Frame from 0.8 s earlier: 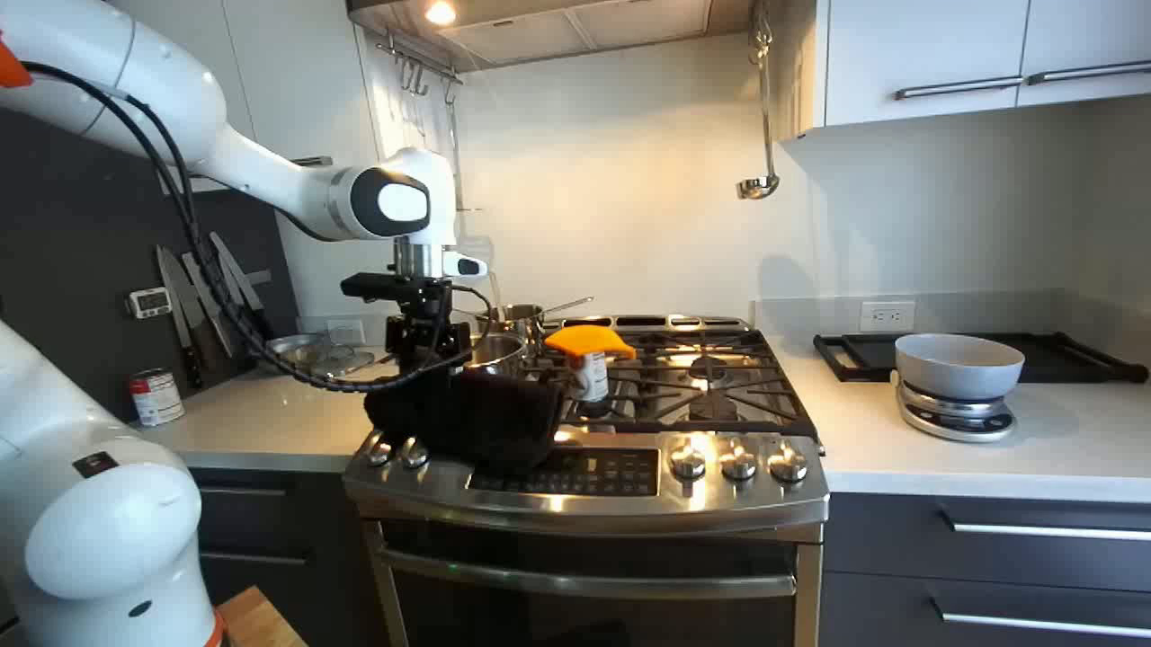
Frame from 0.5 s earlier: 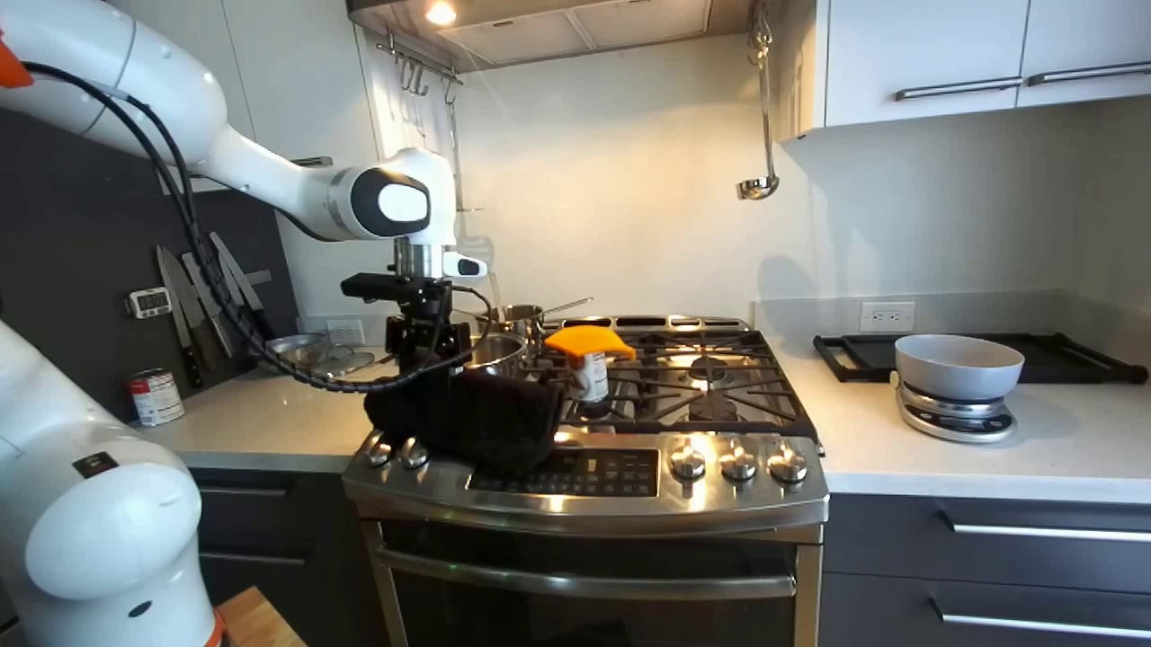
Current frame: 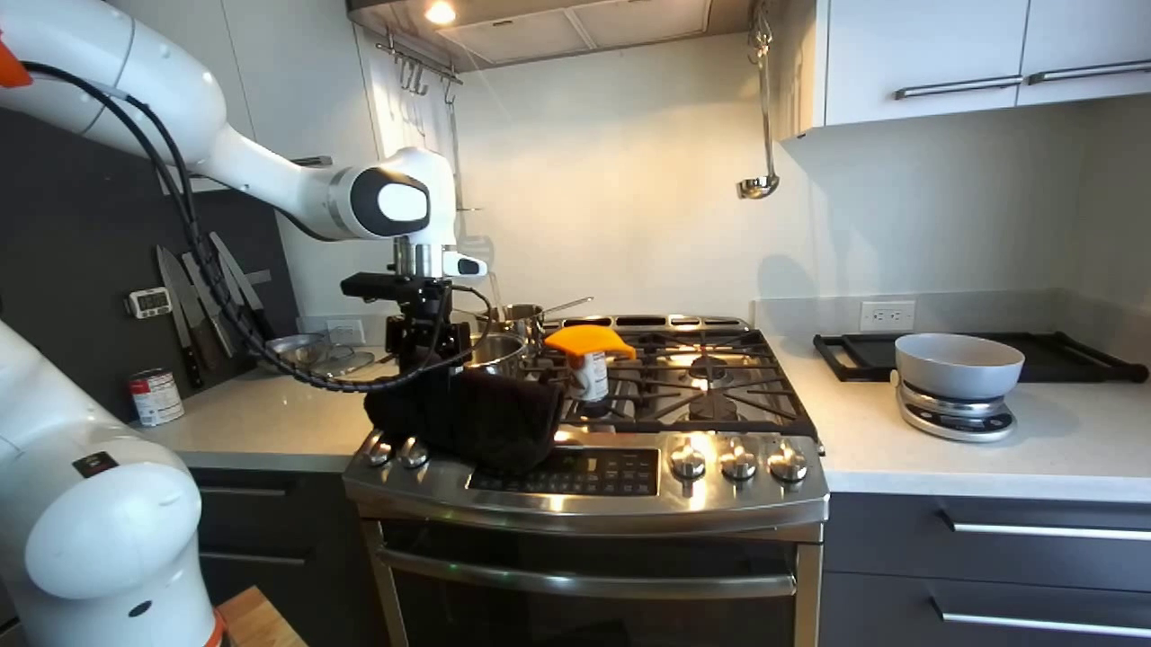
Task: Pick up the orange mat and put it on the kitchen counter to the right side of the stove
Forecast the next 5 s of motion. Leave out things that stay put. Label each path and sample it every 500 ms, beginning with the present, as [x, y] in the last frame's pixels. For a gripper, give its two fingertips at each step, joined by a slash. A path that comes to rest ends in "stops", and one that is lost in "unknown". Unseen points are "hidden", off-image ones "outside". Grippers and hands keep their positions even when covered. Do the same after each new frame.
orange hexagonal mat: [590, 341] [590, 341] [590, 341] [590, 341] [590, 341] [590, 341] [590, 341] [590, 341] [589, 340] [594, 332] [606, 317]
gripper: [452, 391]/[409, 384] [452, 391]/[409, 384] [459, 377]/[417, 370] [500, 322]/[462, 307] [546, 327]/[514, 292] [582, 352]/[558, 306] [586, 354]/[564, 309] [594, 362]/[578, 315] [608, 365]/[598, 317] [614, 350]/[612, 329] [613, 331]/[613, 329]

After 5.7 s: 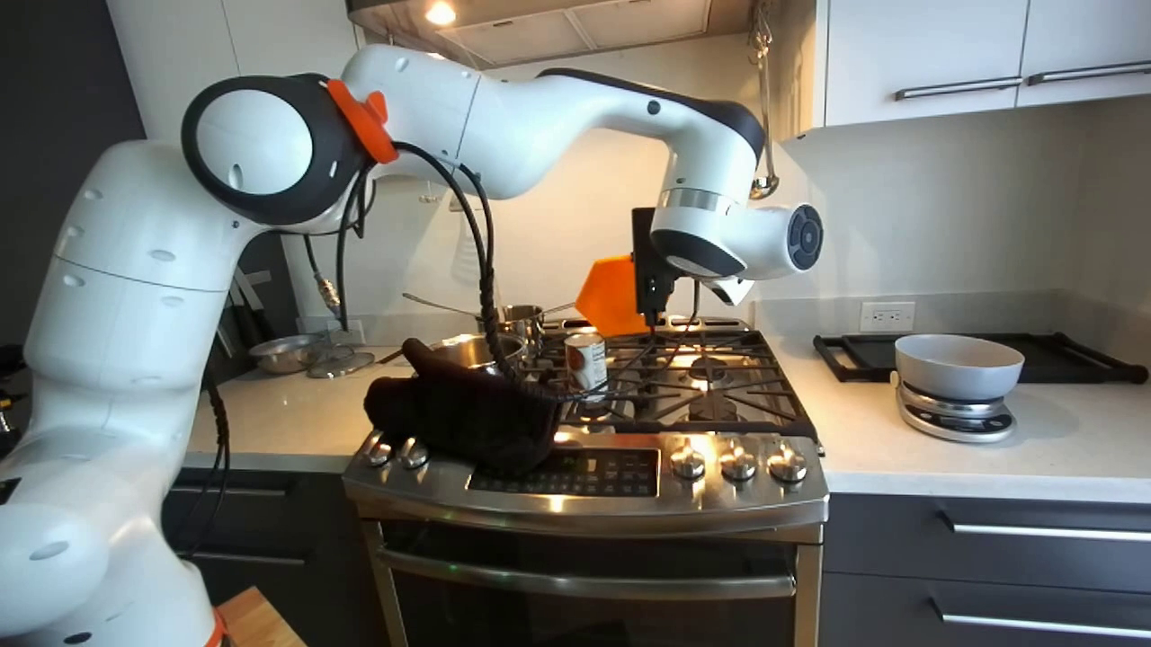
orange hexagonal mat: [622, 297] [712, 281] [791, 323] [822, 345] [827, 366] hidden [858, 403] [871, 409] [879, 416] [878, 424] [878, 426]
gripper: [634, 263]/[634, 260] [722, 238]/[722, 236] [791, 274]/[791, 271] [817, 300]/[816, 297] [829, 308]/[829, 305] [832, 380]/[832, 378] [858, 404]/[858, 401] [892, 410]/[891, 407] [886, 425]/[880, 405] [873, 381]/[850, 341] [824, 353]/[791, 326]

